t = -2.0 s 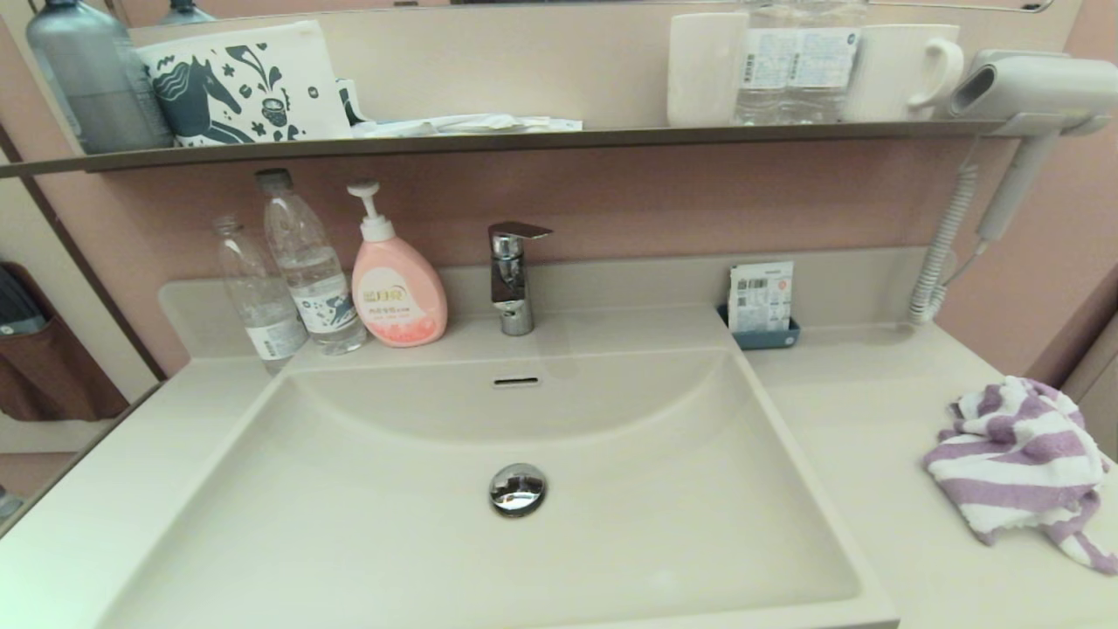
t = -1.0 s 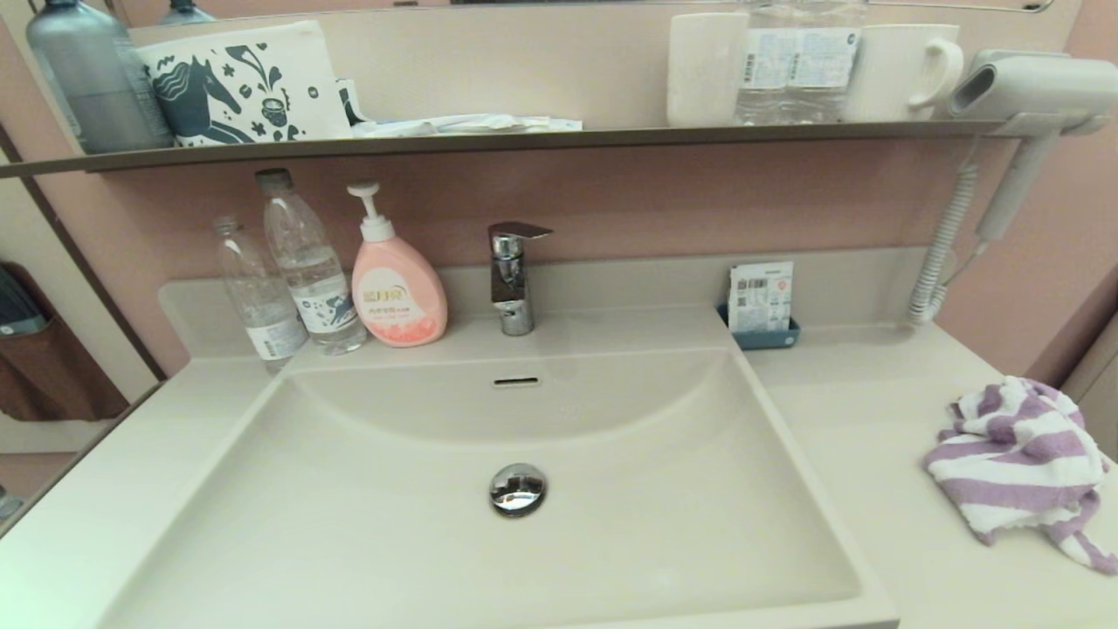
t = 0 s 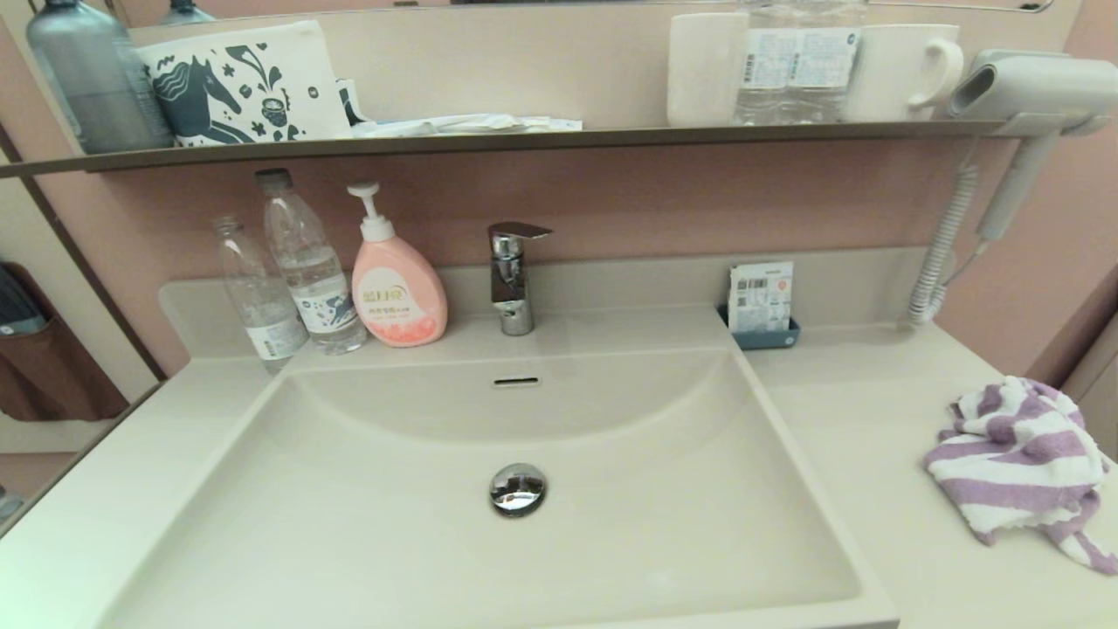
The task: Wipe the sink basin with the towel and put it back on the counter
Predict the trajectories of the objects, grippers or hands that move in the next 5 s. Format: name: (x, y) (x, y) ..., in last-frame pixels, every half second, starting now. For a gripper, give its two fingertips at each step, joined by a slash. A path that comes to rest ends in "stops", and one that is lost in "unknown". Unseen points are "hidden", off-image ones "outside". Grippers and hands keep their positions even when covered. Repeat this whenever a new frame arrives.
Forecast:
robot's left gripper: outside outside (15, 627)/outside (73, 495)/(75, 495) (262, 376)/(264, 376) (428, 262)/(430, 262) (529, 260)/(530, 260) (571, 264)/(573, 264) (564, 247)/(565, 248) (554, 209)/(556, 210) (548, 217)/(549, 218)

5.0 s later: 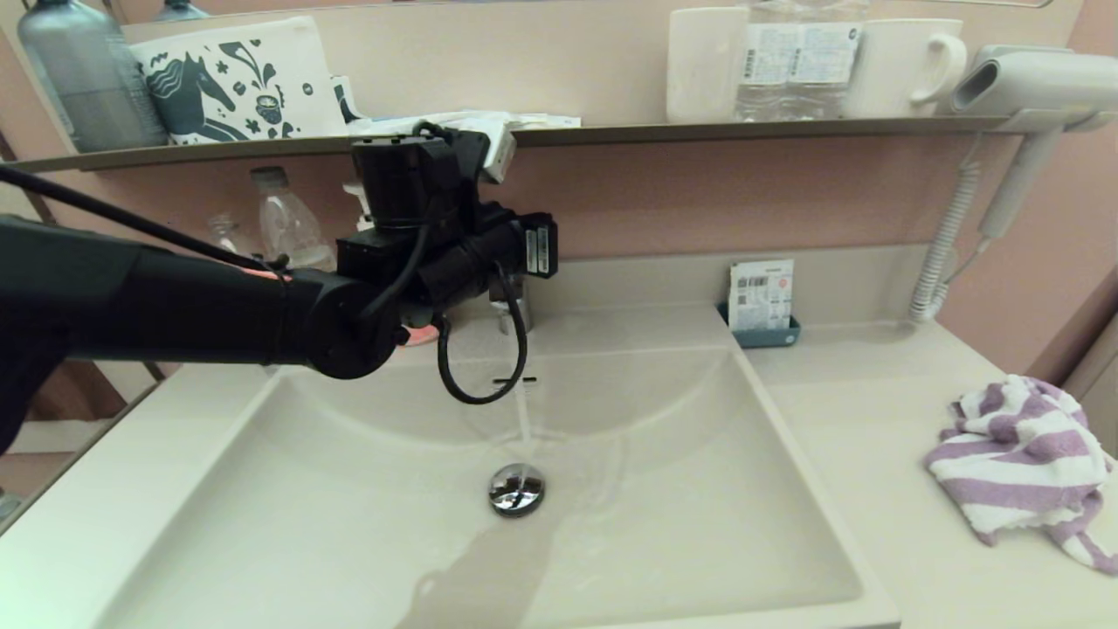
robot's left gripper: (548, 217)/(549, 218) (536, 176)/(538, 176) (558, 214)/(560, 214) (577, 249)/(579, 249) (550, 230)/(551, 230) (541, 221)/(542, 221) (511, 246)/(512, 246) (496, 227)/(498, 227) (491, 207)/(493, 208) (509, 181)/(510, 181) (526, 197)/(527, 197)

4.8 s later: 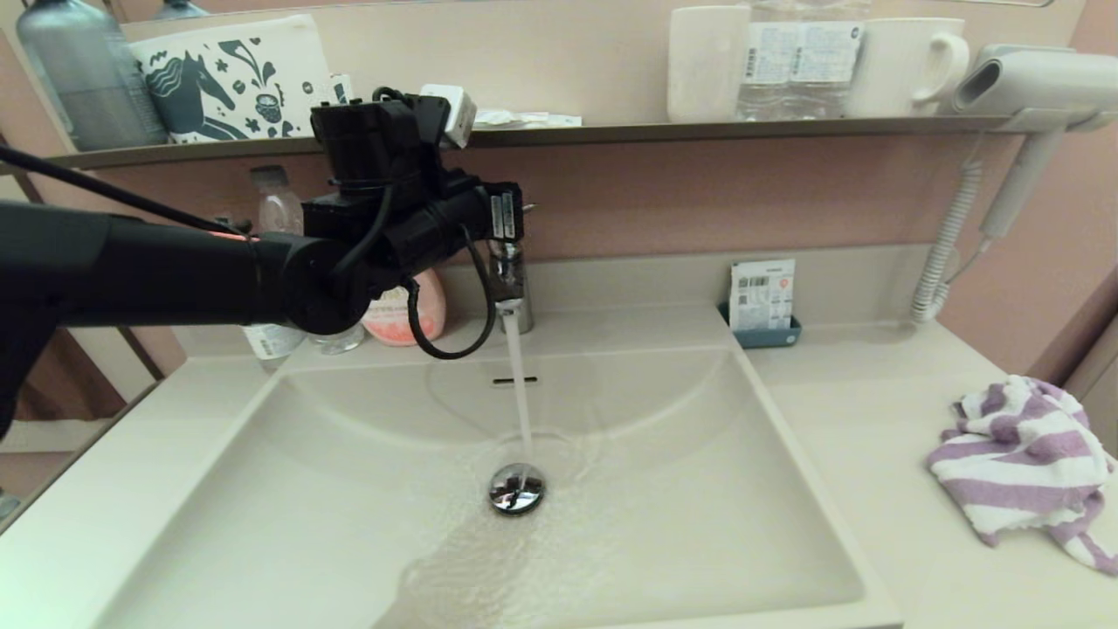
robot's left gripper: (519, 185)/(521, 186) (546, 227)/(547, 227) (544, 233)/(545, 233) (427, 239)/(429, 240) outside outside outside outside stops

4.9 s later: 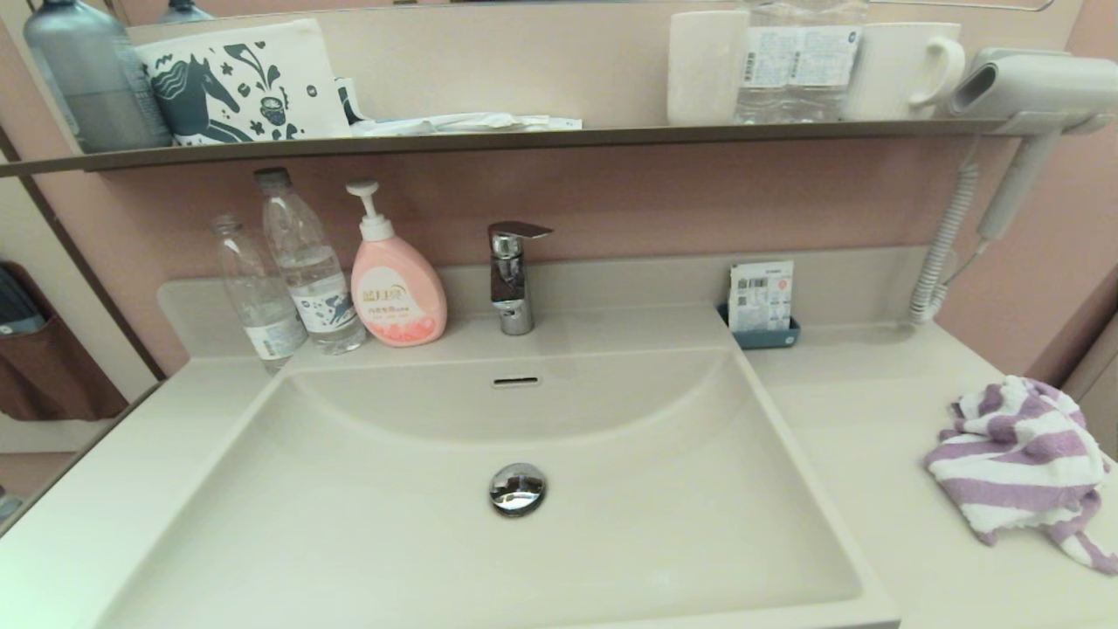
robot's right gripper: outside outside outside outside outside (1076, 400)/outside (1010, 424)/(1116, 424) (1002, 427)/(1116, 427) (993, 443)/(1098, 439) (986, 447)/(1083, 449) (1009, 453)/(1033, 454)

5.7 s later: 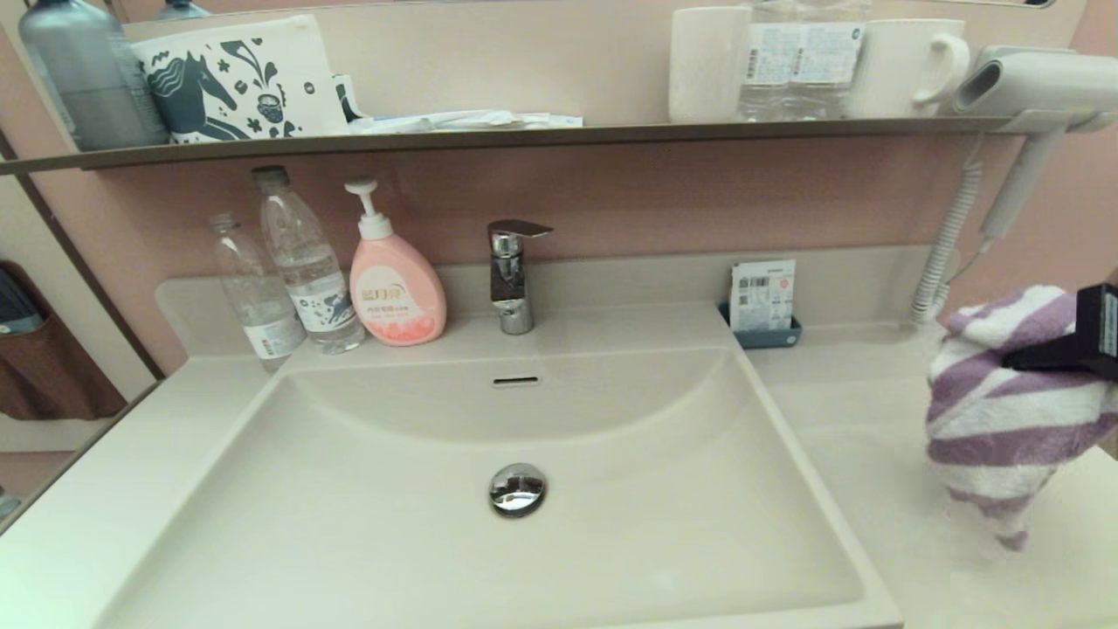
purple and white striped towel: (1017, 400) (815, 374) (698, 482) (623, 513) (553, 531) (483, 549) (432, 532) (420, 500) (448, 477) (507, 461) (566, 446)
robot's right gripper: (992, 356)/(1004, 362) (803, 303)/(815, 309) (657, 425)/(670, 427) (659, 519)/(671, 518) (566, 562)/(578, 562) (484, 561)/(496, 560) (434, 512)/(444, 512) (422, 454)/(431, 454) (455, 431)/(464, 430) (512, 425)/(521, 424) (605, 421)/(613, 421)

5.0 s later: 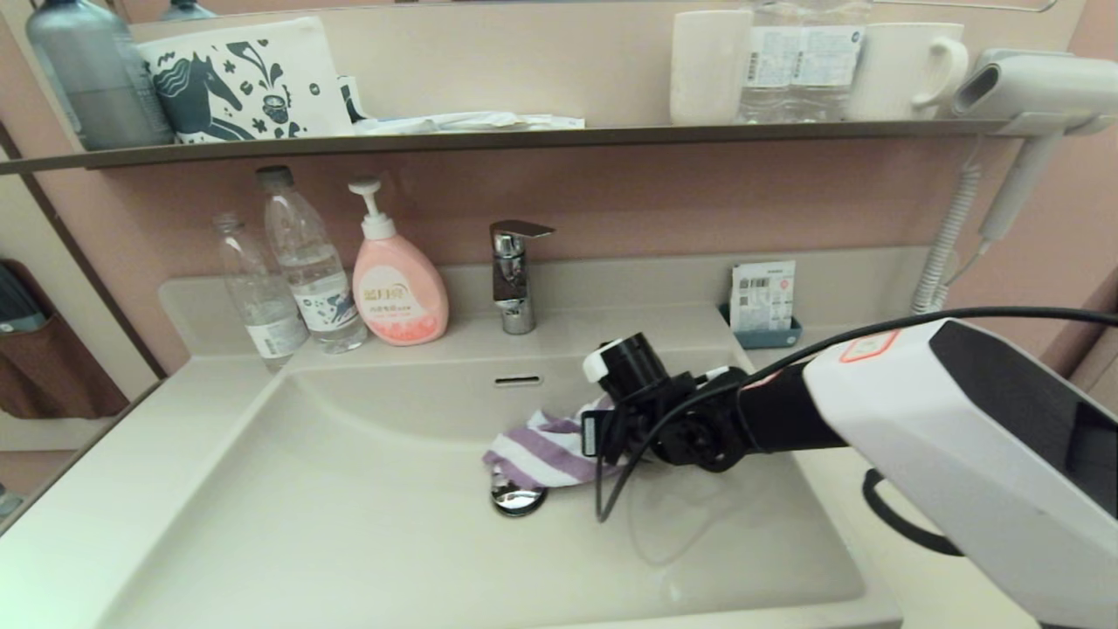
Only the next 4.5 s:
purple and white striped towel: (566, 446) (668, 482) (638, 534) (550, 559) (479, 556) (419, 541) (391, 521) (448, 489) (512, 458) (589, 468)
robot's right gripper: (605, 421)/(613, 421) (725, 479)/(735, 478) (703, 543)/(714, 540) (599, 576)/(609, 573) (518, 557)/(528, 555) (431, 514)/(441, 513) (455, 444)/(464, 444) (505, 433)/(514, 433) (574, 447)/(583, 447) (635, 502)/(644, 501)

